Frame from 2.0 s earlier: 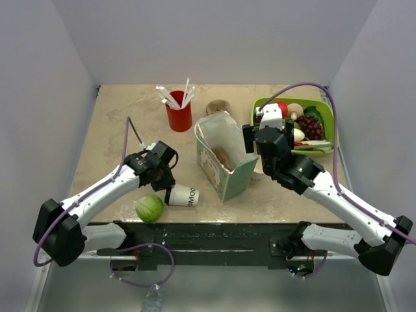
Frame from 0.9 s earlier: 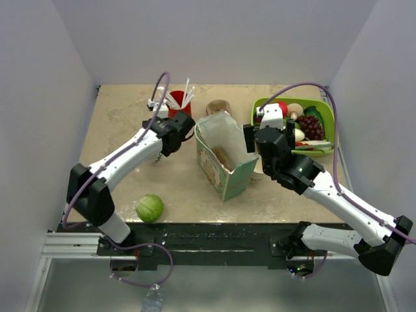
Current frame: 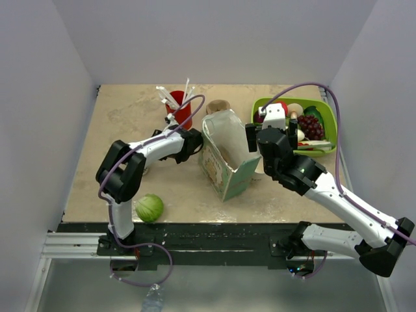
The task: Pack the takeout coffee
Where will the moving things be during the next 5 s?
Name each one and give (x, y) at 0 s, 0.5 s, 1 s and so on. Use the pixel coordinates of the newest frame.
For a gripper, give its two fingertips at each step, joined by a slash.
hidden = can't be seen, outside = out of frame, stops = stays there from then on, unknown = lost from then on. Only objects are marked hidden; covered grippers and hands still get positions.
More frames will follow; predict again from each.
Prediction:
white coffee cup with black lid: (138, 161) (135, 162) (135, 162) (133, 161) (131, 161) (129, 162) hidden (129, 162) stops
robot's left gripper: (139, 150)/(143, 152) (138, 152)/(150, 155) (129, 150)/(153, 141) (154, 169)/(175, 162) (147, 165)/(167, 157) (131, 175)/(151, 164) (131, 164)/(150, 149) (124, 151)/(139, 137) (125, 151)/(135, 141) (128, 150)/(135, 142) (128, 151)/(135, 145)

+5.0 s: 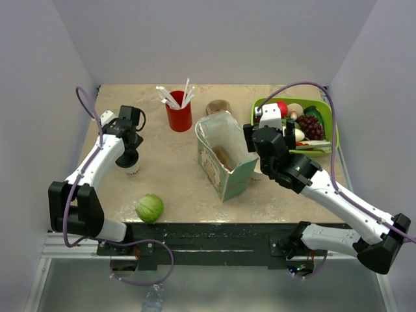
white coffee cup with black lid: (129, 161) (128, 163) (127, 164) (127, 168) (124, 151) (146, 109) (222, 88) (227, 108) (225, 119) (229, 135) (231, 151)
robot's left gripper: (128, 151)/(135, 144) (128, 154)/(133, 149) (129, 153)/(130, 152) (130, 156)/(130, 156) (126, 145)/(126, 145) (144, 95)/(144, 95) (225, 93)/(225, 93) (232, 113)/(232, 113) (225, 120)/(225, 120) (229, 134)/(229, 134) (236, 149)/(236, 149)
robot's right gripper: (257, 134)/(284, 130) (257, 134)/(284, 130) (260, 133)/(287, 130) (260, 132)/(288, 130) (260, 132)/(288, 130) (264, 131)/(292, 129) (272, 130)/(301, 131) (282, 130)/(311, 133) (282, 130)/(312, 133) (279, 131)/(308, 133) (283, 131)/(312, 136)

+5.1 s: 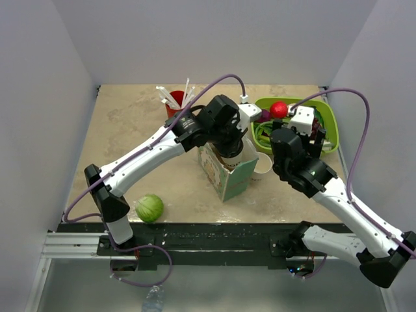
white coffee cup with black lid: (231, 153) (231, 160) hidden hidden hidden hidden hidden (231, 170) stops
robot's left gripper: (237, 150)/(237, 150) (236, 159)/(236, 159) (239, 164)/(239, 164) (240, 171)/(240, 171) (239, 171)/(240, 172) (235, 169)/(241, 173) (234, 163)/(243, 170) (233, 140)/(250, 151) (197, 85)/(224, 92) (164, 63)/(185, 62) (174, 68)/(191, 68)
robot's right gripper: (287, 130)/(316, 136) (288, 130)/(317, 136) (287, 130)/(316, 136) (285, 130)/(314, 136) (285, 130)/(313, 136) (284, 130)/(313, 136) (284, 130)/(312, 136) (284, 130)/(312, 136) (283, 130)/(312, 136) (280, 129)/(308, 133) (275, 128)/(302, 130)

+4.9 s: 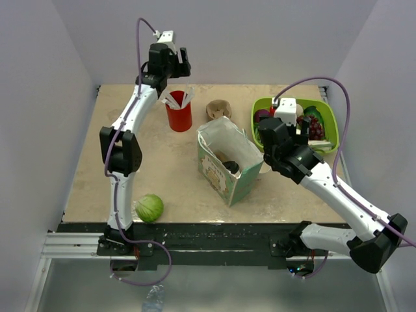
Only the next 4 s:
white wrapped straw: (184, 99) (184, 99) (182, 99) (183, 100) (199, 104) (214, 109) (221, 126) (221, 145) (220, 148)
robot's left gripper: (173, 67)/(190, 66) (180, 75)/(193, 75) (188, 78)/(188, 78) (178, 64)/(178, 64) (196, 35)/(196, 35) (229, 65)/(229, 65) (236, 89)/(236, 89) (222, 89)/(241, 101) (135, 97)/(156, 88)
robot's right gripper: (275, 128)/(302, 130) (274, 129)/(301, 129) (275, 130)/(302, 130) (280, 128)/(308, 130) (284, 129)/(312, 133) (284, 129)/(312, 133) (282, 130)/(310, 133) (282, 129)/(310, 134) (293, 126)/(321, 136)

